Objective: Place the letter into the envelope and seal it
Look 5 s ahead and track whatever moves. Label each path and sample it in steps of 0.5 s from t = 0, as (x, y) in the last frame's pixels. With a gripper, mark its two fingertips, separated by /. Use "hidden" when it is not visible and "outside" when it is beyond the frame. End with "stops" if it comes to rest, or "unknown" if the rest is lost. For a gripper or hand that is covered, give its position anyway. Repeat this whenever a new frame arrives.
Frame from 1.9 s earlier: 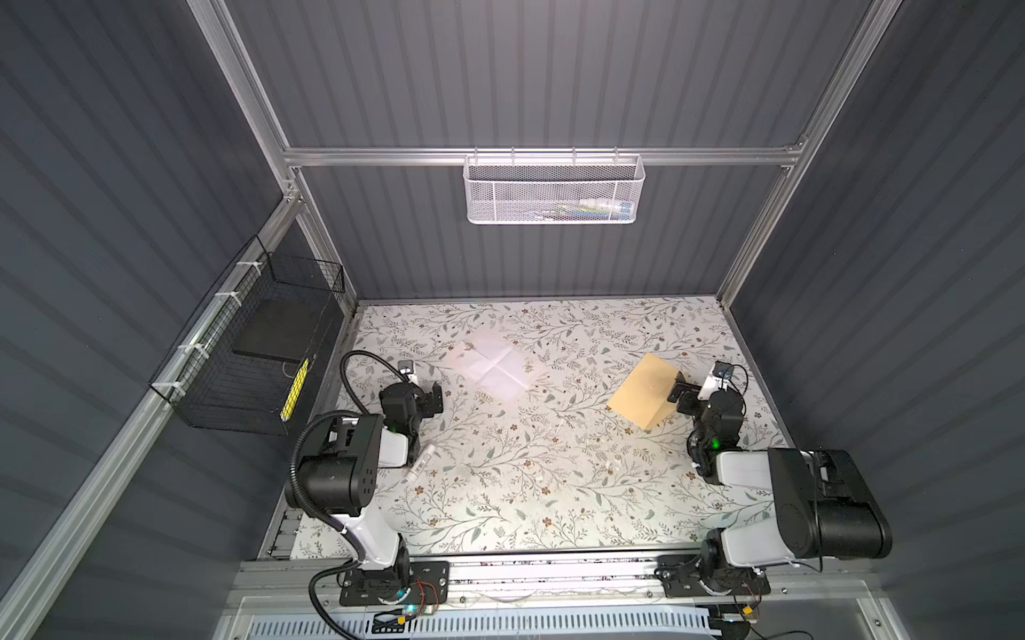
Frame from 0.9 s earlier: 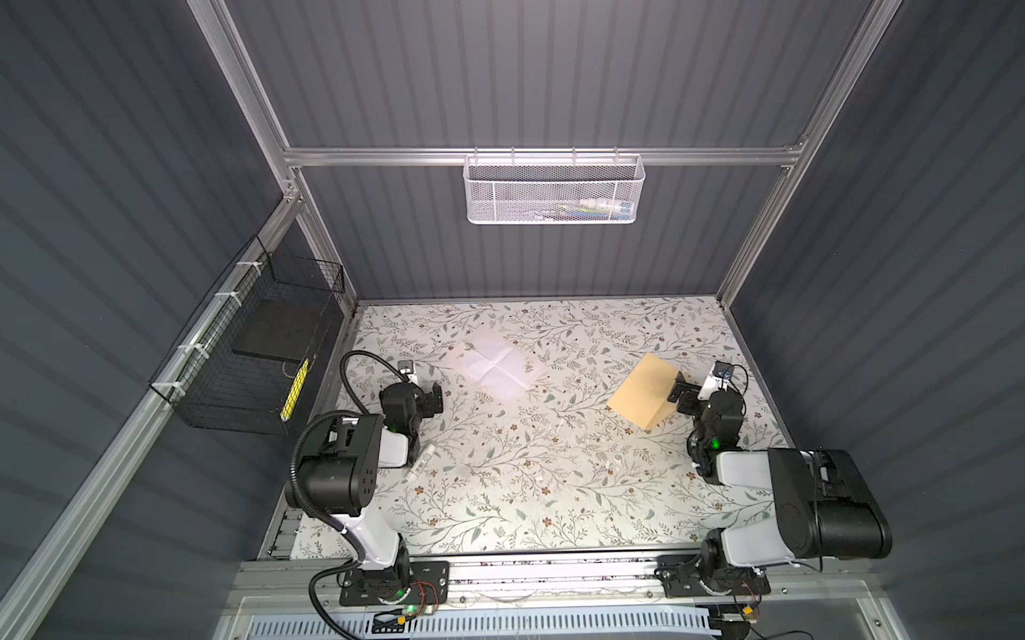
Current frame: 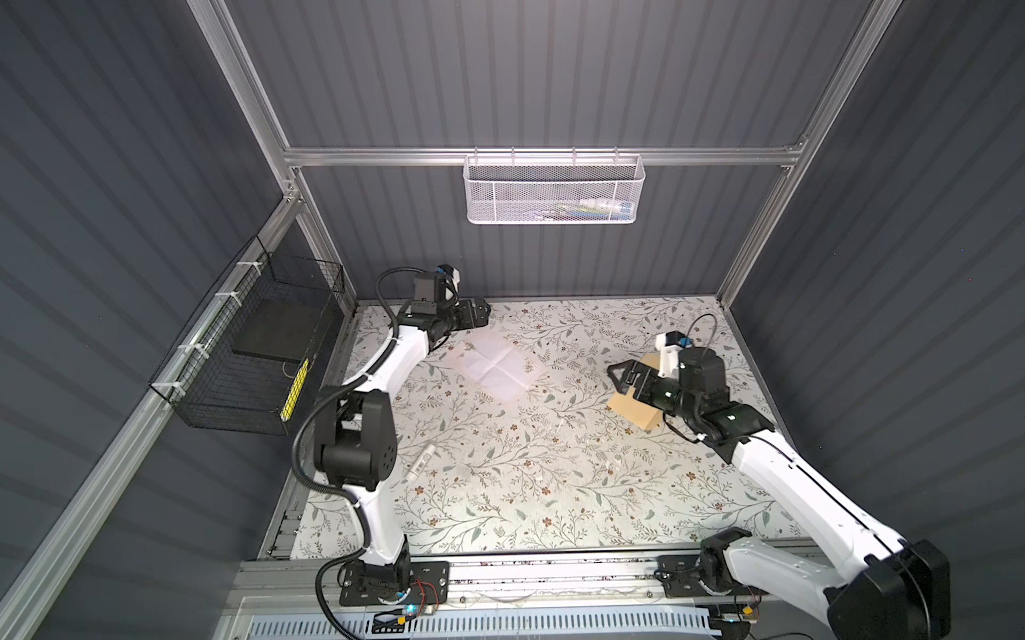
pale pink letter paper: (497, 366) (497, 366) (500, 371) (511, 400) (534, 422) (541, 429) stops
robot's left gripper: (454, 313)/(486, 307) (478, 350)/(498, 345) (478, 370)/(496, 365) (485, 402)/(502, 393) (523, 436)/(538, 425) (519, 404)/(543, 394) (506, 413)/(531, 405) (502, 426)/(518, 422) (500, 438)/(511, 435) stops
robot's right gripper: (611, 367)/(640, 379) (565, 391)/(586, 402) (558, 389)/(578, 400) (564, 400)/(585, 414) (598, 405)/(619, 422) (605, 419)/(627, 435) (601, 427)/(621, 443) (590, 433)/(609, 448) (583, 436)/(602, 450) (581, 434)/(599, 448) (578, 429)/(591, 441)

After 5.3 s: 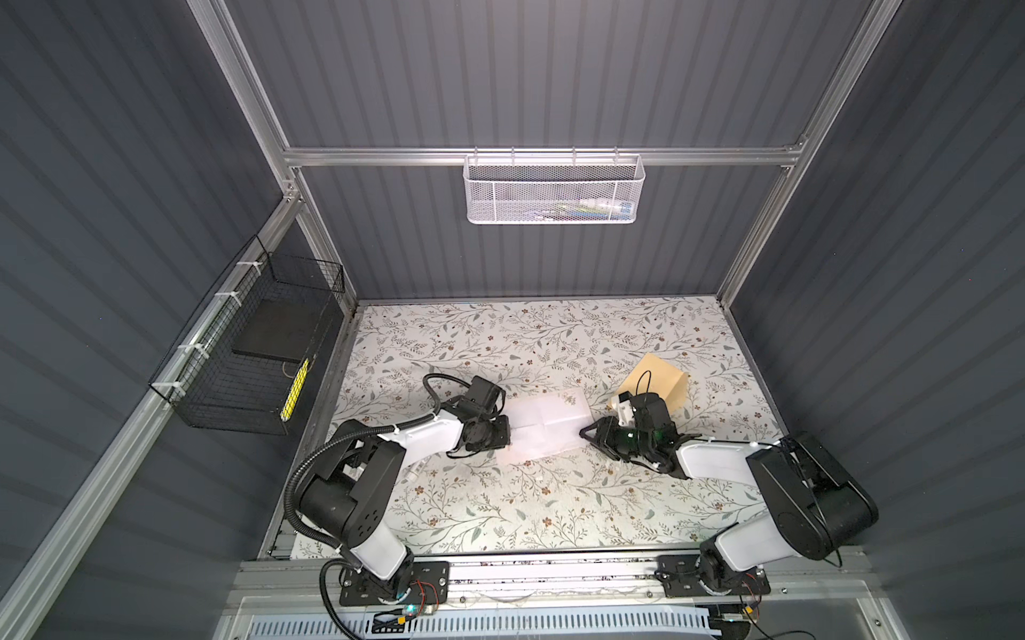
robot's left gripper: (502, 440)/(507, 439) (508, 438)/(510, 438) (511, 439)/(512, 438) (512, 442)/(514, 442) (512, 444)/(513, 444) (512, 445)/(513, 445) (512, 445)/(513, 445) (511, 444)/(513, 444) (496, 424)/(513, 423) (515, 389)/(532, 386) (527, 415)/(537, 413)
robot's right gripper: (581, 431)/(589, 438) (585, 433)/(585, 433) (576, 439)/(578, 439) (562, 439)/(564, 439) (543, 446)/(547, 445) (529, 447)/(542, 447) stops

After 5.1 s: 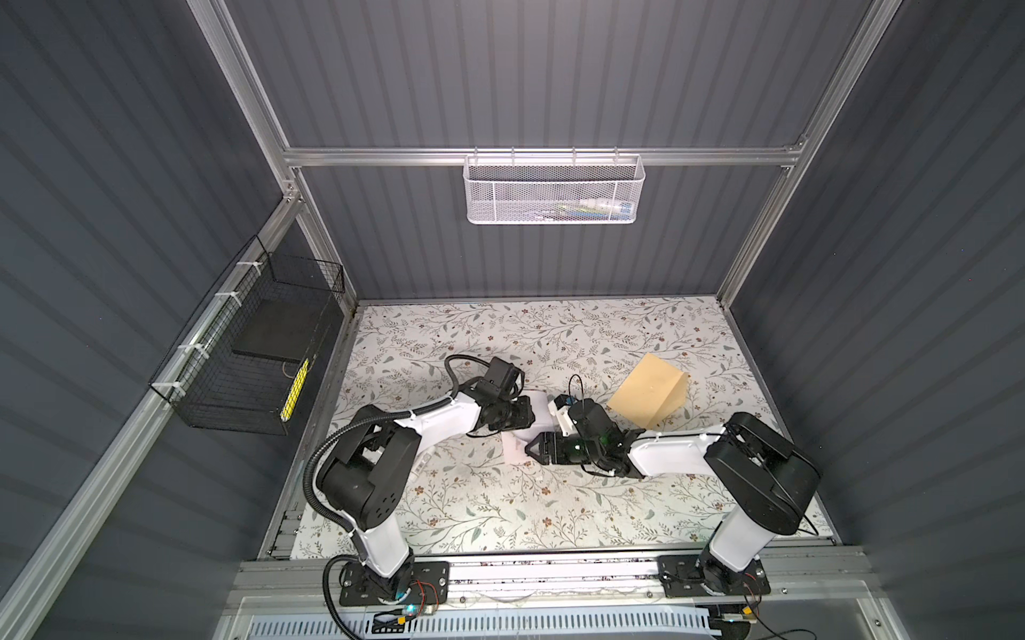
robot's left gripper: (524, 419)/(534, 418) (518, 427)/(523, 427) (518, 432)/(523, 432) (519, 433)/(523, 433) (519, 433)/(523, 433) (525, 433)/(530, 433) (551, 431)/(554, 431) (552, 433)/(554, 433) (556, 421)/(556, 421) (551, 410)/(551, 410) (547, 404)/(550, 404)
robot's right gripper: (526, 448)/(547, 448) (532, 448)/(555, 449) (561, 403)/(577, 409) (548, 424)/(548, 424) (552, 441)/(552, 442) (555, 445)/(555, 445) stops

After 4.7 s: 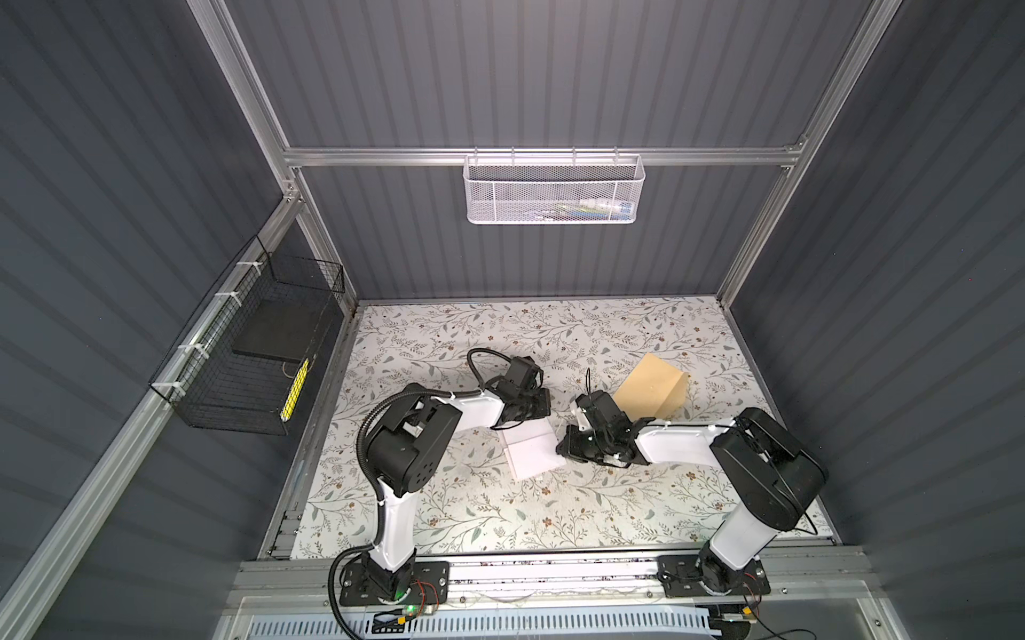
robot's left gripper: (546, 406)/(547, 406) (551, 403)/(553, 403) (548, 421)/(549, 421) (539, 421)/(539, 421) (532, 401)/(533, 401) (525, 391)/(527, 391) (547, 402)/(549, 401) (543, 432)/(544, 432) stops
robot's right gripper: (557, 448)/(557, 448) (557, 448)/(557, 448) (558, 449)/(558, 449) (559, 450)/(559, 450) (560, 450)/(560, 451) (560, 451)/(560, 451) (561, 452)/(561, 452) (562, 453)/(562, 453) (569, 464)/(569, 464) (573, 459)/(581, 462) (556, 431)/(582, 444)

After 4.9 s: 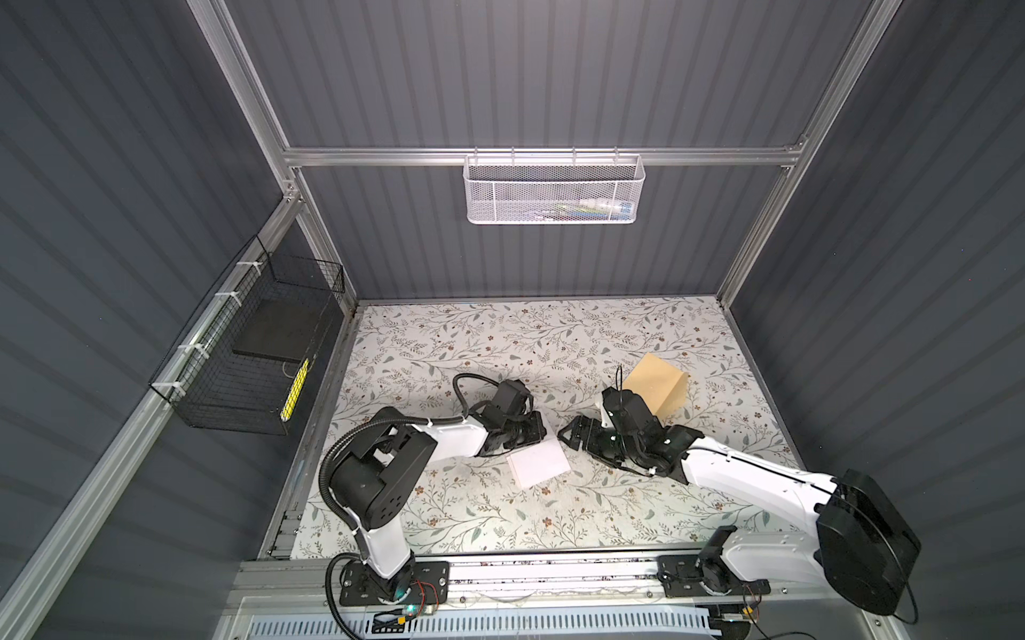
pale pink letter paper: (532, 448) (532, 448) (532, 448) (534, 452) (535, 456) (535, 461) (537, 462) (539, 466) (540, 470) stops
robot's left gripper: (544, 433)/(546, 432) (521, 399)/(530, 397) (519, 409)/(536, 407) (521, 413)/(535, 412) (522, 419)/(530, 418) (519, 426)/(523, 425) (519, 427)/(522, 426) (520, 431)/(524, 430) (522, 440)/(525, 440) (524, 450)/(527, 450) (528, 458)/(531, 457)
robot's right gripper: (559, 433)/(583, 445) (546, 429)/(574, 446) (541, 422)/(569, 441) (541, 427)/(569, 446) (543, 430)/(571, 449) (541, 437)/(570, 457) (535, 449)/(564, 470) (531, 448)/(560, 470) (531, 445)/(558, 466) (535, 446)/(554, 463) (540, 448)/(551, 457)

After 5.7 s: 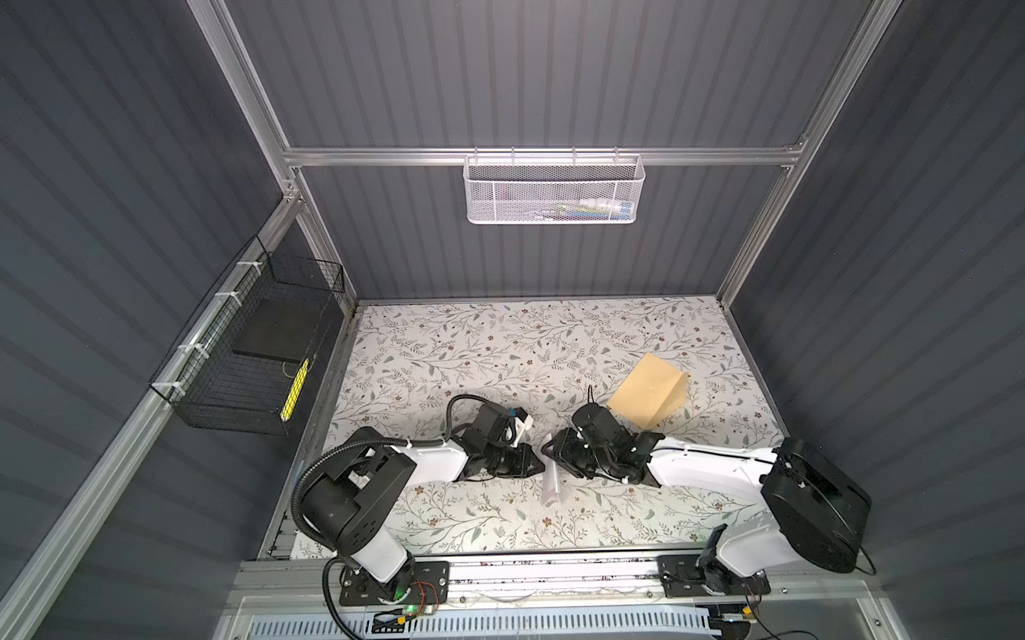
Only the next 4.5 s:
pale pink letter paper: (551, 477) (557, 479) (562, 480) (561, 465) (560, 433) (570, 424) (572, 433) (567, 437) (563, 439) (551, 419)
robot's left gripper: (540, 469)/(544, 468) (546, 468)/(549, 468) (561, 471)/(565, 471) (553, 457)/(563, 457) (519, 371)/(543, 382) (530, 396)/(543, 427) (553, 392)/(557, 422) (561, 407)/(561, 417) (560, 405)/(560, 405) (548, 391)/(548, 392)
robot's right gripper: (541, 447)/(553, 456) (550, 453)/(560, 460) (560, 459)/(565, 462) (566, 455)/(567, 455) (548, 404)/(549, 404) (556, 412)/(556, 412) (559, 427)/(559, 427) (559, 428)/(559, 428) (555, 436)/(560, 414) (561, 403)/(573, 385)

